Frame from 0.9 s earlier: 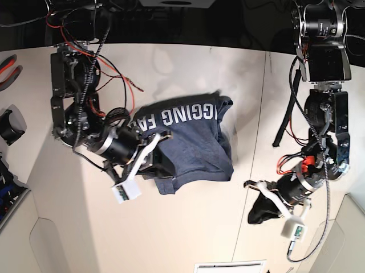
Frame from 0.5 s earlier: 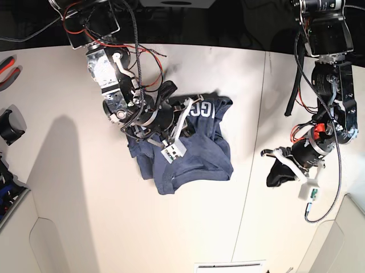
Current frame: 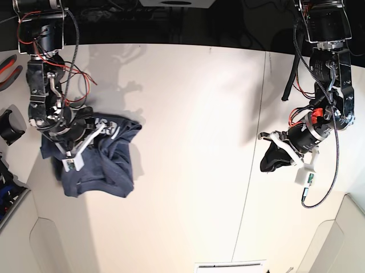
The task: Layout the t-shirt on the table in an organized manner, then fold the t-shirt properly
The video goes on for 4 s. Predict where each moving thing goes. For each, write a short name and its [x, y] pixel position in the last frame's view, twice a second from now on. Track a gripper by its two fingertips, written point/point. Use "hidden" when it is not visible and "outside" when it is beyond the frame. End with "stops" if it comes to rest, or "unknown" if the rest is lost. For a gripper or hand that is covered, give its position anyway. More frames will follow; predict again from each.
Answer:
navy t-shirt with white lettering: [94, 154] [79, 143] [50, 133] [50, 140] stops
robot's left gripper: [263, 170]/[263, 170] [261, 169]/[260, 169] [254, 149]/[253, 148] [247, 165]/[247, 165] [274, 196]/[274, 196] [312, 103]/[311, 103] [329, 7]/[328, 7] outside outside
robot's right gripper: [98, 140]/[98, 140] [81, 118]/[81, 118] [51, 114]/[51, 114] [54, 142]/[54, 142] [53, 213]/[53, 213] [33, 110]/[33, 110] [25, 35]/[25, 35] outside outside

